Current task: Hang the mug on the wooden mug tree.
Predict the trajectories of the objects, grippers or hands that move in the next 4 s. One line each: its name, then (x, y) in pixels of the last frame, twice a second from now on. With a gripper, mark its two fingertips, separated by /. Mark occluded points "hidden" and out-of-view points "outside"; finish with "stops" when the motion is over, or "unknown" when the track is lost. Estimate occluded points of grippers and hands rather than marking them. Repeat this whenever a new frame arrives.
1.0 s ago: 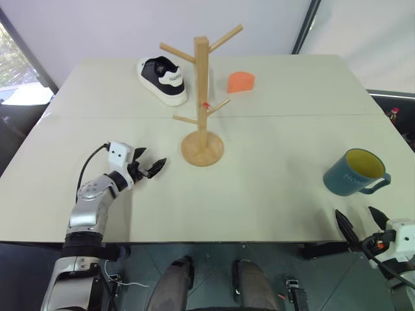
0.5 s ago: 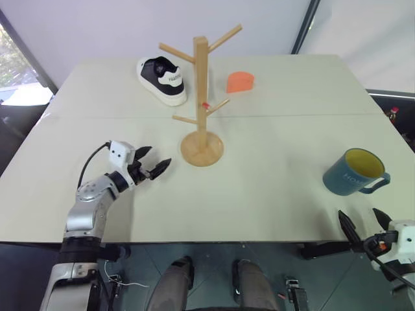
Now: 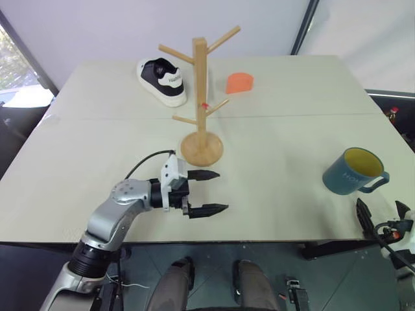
teal mug with yellow interior: (355, 172) (355, 172) (355, 172) (340, 178) (224, 139) (205, 133) (194, 129) (198, 127) (209, 126)
left gripper: (220, 175)/(229, 206) (229, 174)/(237, 207) (229, 172)/(238, 206) (217, 167)/(228, 198) (163, 135)/(178, 157) (155, 128)/(172, 150) (153, 126)/(171, 147) (148, 123)/(168, 143) (141, 121)/(161, 138)
right gripper: (358, 198)/(396, 201) (364, 190)/(401, 193) (363, 184)/(388, 184) (358, 181)/(365, 179) (235, 118)/(239, 113) (217, 113)/(221, 108) (205, 112)/(209, 107) (217, 112)/(229, 98) (243, 113)/(267, 86)

